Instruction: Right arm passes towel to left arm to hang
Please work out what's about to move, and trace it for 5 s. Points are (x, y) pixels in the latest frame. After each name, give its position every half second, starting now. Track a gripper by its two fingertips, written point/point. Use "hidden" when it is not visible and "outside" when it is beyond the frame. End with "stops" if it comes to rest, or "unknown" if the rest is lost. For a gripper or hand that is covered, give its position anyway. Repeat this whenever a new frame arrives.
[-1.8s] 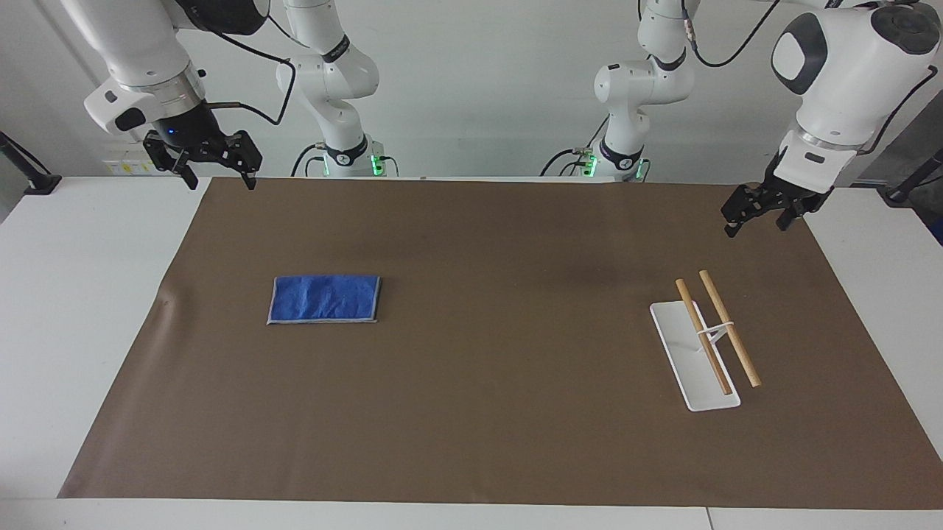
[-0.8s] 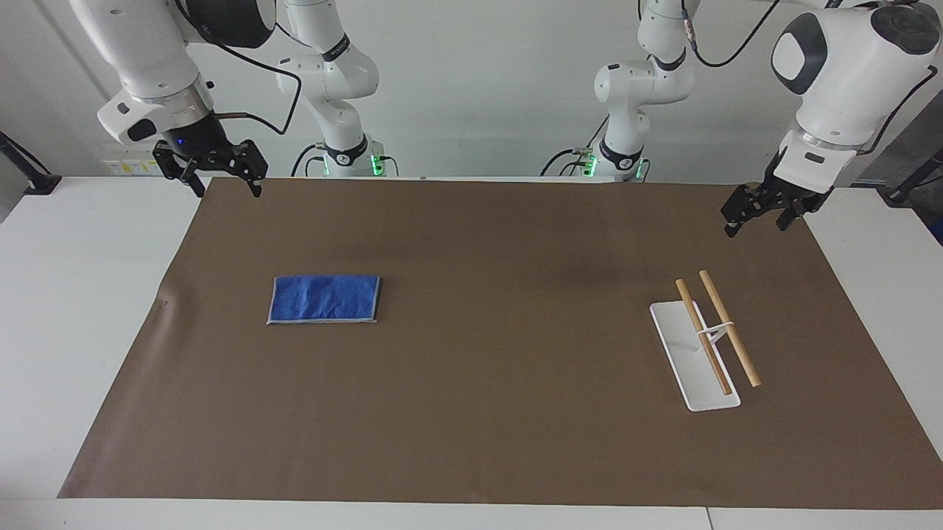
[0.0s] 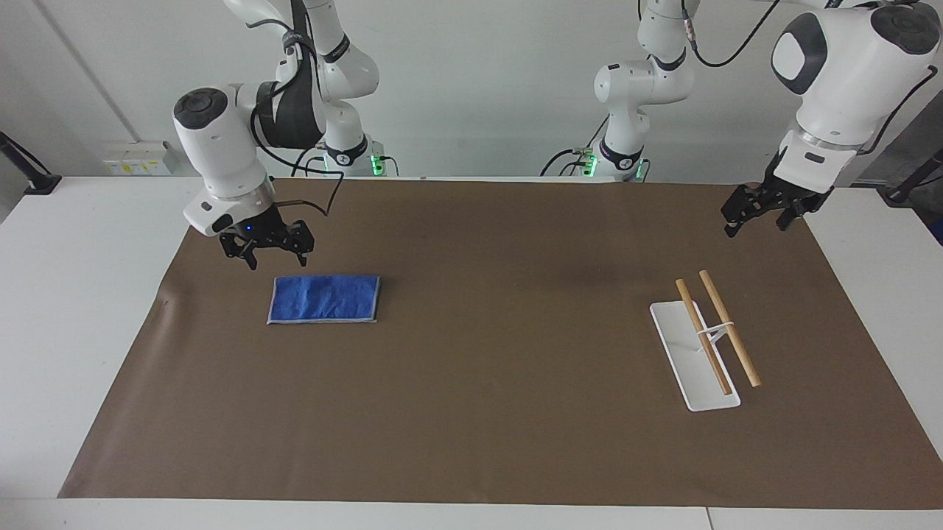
blue towel: (324, 299) (324, 299) (324, 299) (324, 299) (327, 299) (332, 300) (337, 307) (361, 307) (431, 286) (498, 266) (531, 252)
robot's left gripper: (733, 233)/(781, 226) (733, 233)/(781, 226) (732, 232)/(780, 226) (732, 232)/(780, 226) (733, 230)/(781, 223) (715, 227)/(762, 222) (692, 253)/(723, 244) (690, 280)/(693, 261) (644, 305)/(635, 285) (604, 310)/(584, 291) (609, 321)/(584, 298)
robot's right gripper: (258, 271)/(304, 267) (287, 299)/(328, 294) (292, 302)/(332, 297) (288, 302)/(326, 297) (294, 303)/(328, 299) (312, 304)/(317, 303) (313, 303)/(318, 302) (356, 292)/(361, 291) (421, 278)/(424, 277) (495, 261)/(497, 262) (522, 250)/(523, 252)

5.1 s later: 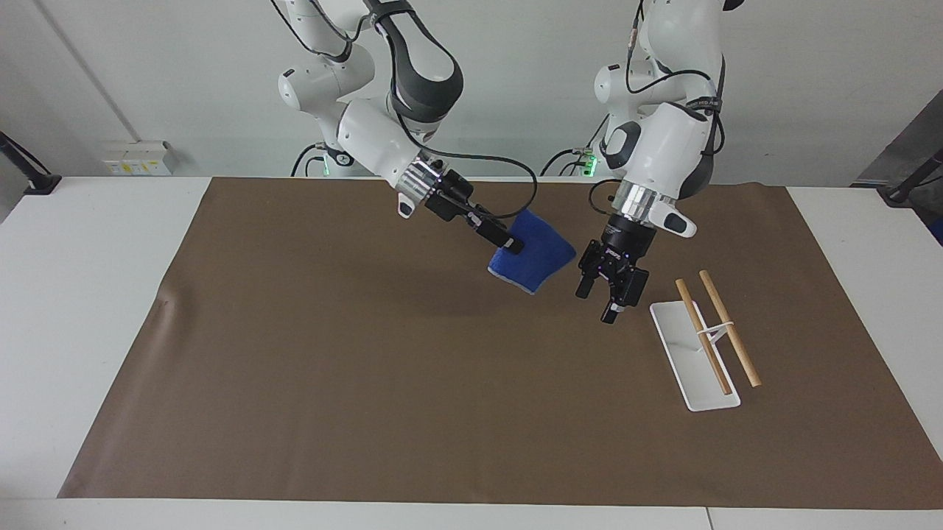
blue towel: (532, 252) (525, 262) (533, 258) (530, 256) (519, 264) (516, 274) (529, 263) (532, 263) (532, 270) (538, 278) (604, 333)
robot's left gripper: (608, 321)/(583, 298) (609, 318)/(589, 288) (611, 312)/(593, 280) (590, 306)/(574, 274) (583, 299)/(572, 264) (583, 296)/(571, 262) (582, 298)/(566, 264) (583, 302)/(568, 273) (575, 295)/(575, 294) (581, 299)/(581, 298) (618, 313)/(618, 312)
robot's right gripper: (522, 250)/(523, 252) (508, 261)/(507, 263) (520, 256)/(520, 258) (524, 254)/(523, 256) (504, 269)/(502, 271) (503, 270)/(502, 272) (519, 261)/(518, 263) (520, 260)/(519, 263) (520, 260)/(519, 263) (517, 261)/(516, 265) (489, 269)/(495, 271)

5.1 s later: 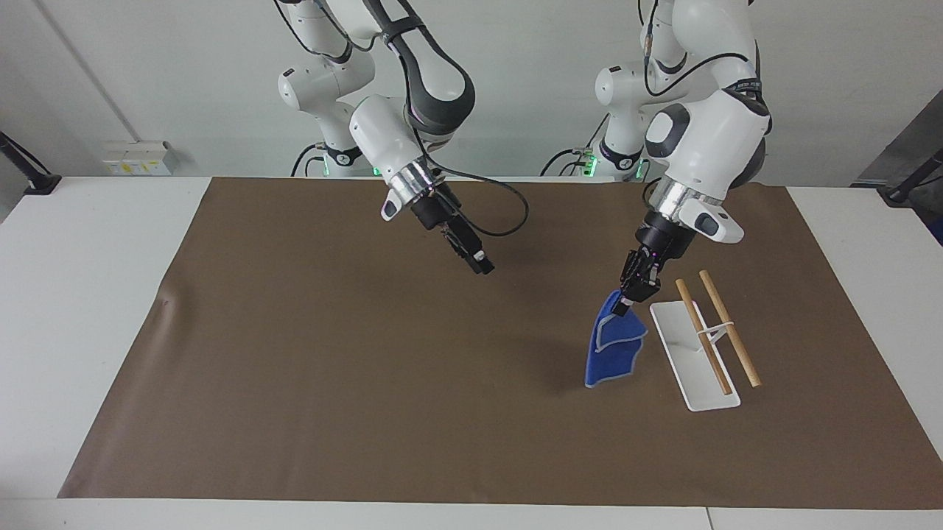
blue towel: (614, 342) (641, 335) (707, 330) (732, 325) (726, 329) (721, 330) (710, 333) stops
robot's left gripper: (619, 313)/(619, 312) (664, 321)/(664, 320) (767, 315)/(767, 314) (813, 305)/(813, 305) (800, 326)/(800, 326) (789, 336)/(789, 335) (808, 344)/(808, 321) (802, 326)/(808, 299) (758, 283)/(780, 262) (741, 219)/(777, 206) (752, 217)/(795, 205)
robot's right gripper: (481, 273)/(490, 272) (440, 297)/(468, 286) (399, 314)/(438, 299) (333, 317)/(378, 301) (260, 290)/(310, 281) (228, 245)/(279, 243) (207, 197)/(256, 198) (204, 196)/(253, 198) (185, 193)/(235, 198) stops

